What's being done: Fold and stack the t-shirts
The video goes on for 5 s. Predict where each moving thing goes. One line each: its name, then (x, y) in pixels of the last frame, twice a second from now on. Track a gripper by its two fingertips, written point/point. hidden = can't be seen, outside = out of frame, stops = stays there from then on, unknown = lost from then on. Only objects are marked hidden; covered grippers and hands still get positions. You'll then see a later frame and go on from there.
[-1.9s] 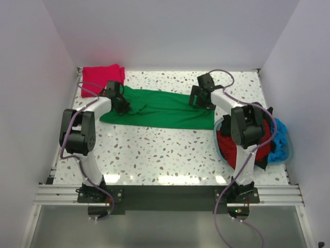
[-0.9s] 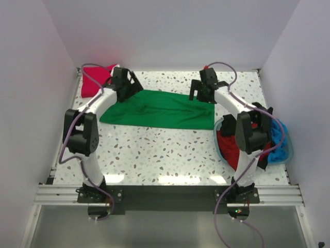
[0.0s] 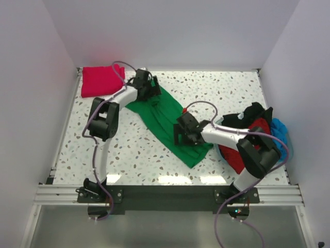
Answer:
robot's left gripper: (147, 98)/(161, 94) (165, 89)/(178, 87) (170, 82)/(183, 81) (170, 83)/(184, 84) (153, 97)/(169, 97) (155, 101)/(169, 101) (153, 102)/(168, 102) (116, 105)/(134, 99) (116, 140)/(133, 135) (132, 157)/(147, 154) (141, 156)/(147, 155)
robot's right gripper: (176, 143)/(193, 143) (168, 162)/(185, 161) (171, 153)/(189, 153) (176, 153)/(194, 152) (178, 155)/(195, 152) (169, 161)/(185, 157) (165, 156)/(182, 152) (151, 149)/(168, 143) (165, 154)/(183, 150) (169, 154)/(187, 153) (171, 160)/(185, 160)

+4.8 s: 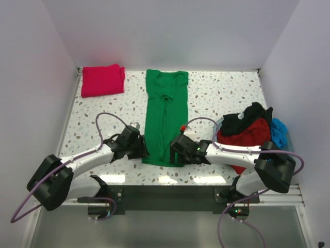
green t-shirt: (166, 119) (166, 120) (167, 119) (168, 117) (169, 113) (169, 109) stops
robot's left gripper: (140, 156)/(149, 155) (145, 155)/(145, 155) (143, 164)/(143, 164) (147, 160)/(147, 160) (153, 131)/(153, 131) (153, 112)/(153, 112) (152, 108)/(153, 108) (137, 114)/(153, 109) (131, 135)/(146, 129) (134, 137)/(149, 132) (147, 136)/(149, 135)
robot's right gripper: (171, 161)/(187, 161) (174, 159)/(182, 160) (184, 169)/(184, 169) (184, 164)/(184, 164) (180, 135)/(180, 135) (180, 116)/(180, 116) (181, 112)/(181, 112) (176, 112)/(191, 115) (163, 105)/(178, 108) (178, 110)/(194, 113) (182, 135)/(193, 138)

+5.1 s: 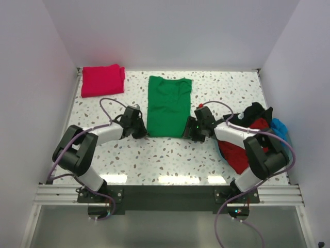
green t-shirt: (169, 108) (169, 114) (171, 128) (173, 129) (174, 123) (174, 120) (174, 119) (174, 118) (174, 118) (175, 117) (166, 112)
robot's left gripper: (148, 135)/(148, 135) (148, 137)/(148, 137) (146, 160)/(146, 160) (154, 139)/(154, 139) (151, 118)/(151, 118) (151, 105)/(151, 105) (153, 104)/(154, 103) (144, 107)/(159, 102) (145, 117)/(160, 113) (148, 116)/(160, 114) (155, 112)/(155, 112)
robot's right gripper: (182, 136)/(191, 139) (188, 138)/(188, 138) (193, 158)/(193, 158) (196, 136)/(196, 136) (196, 118)/(196, 118) (195, 106)/(195, 106) (189, 103)/(190, 104) (183, 98)/(199, 102) (168, 103)/(182, 106) (170, 99)/(184, 103) (191, 104)/(207, 107)

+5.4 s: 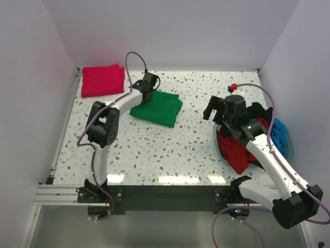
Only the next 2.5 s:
green t-shirt: (157, 107) (140, 92) (124, 78) (113, 74) (107, 76) (106, 78)
robot's left gripper: (141, 96)/(141, 96) (120, 71)/(120, 71) (111, 58)/(111, 58) (98, 65)/(98, 65) (87, 67)/(87, 67) (70, 75)/(86, 72)

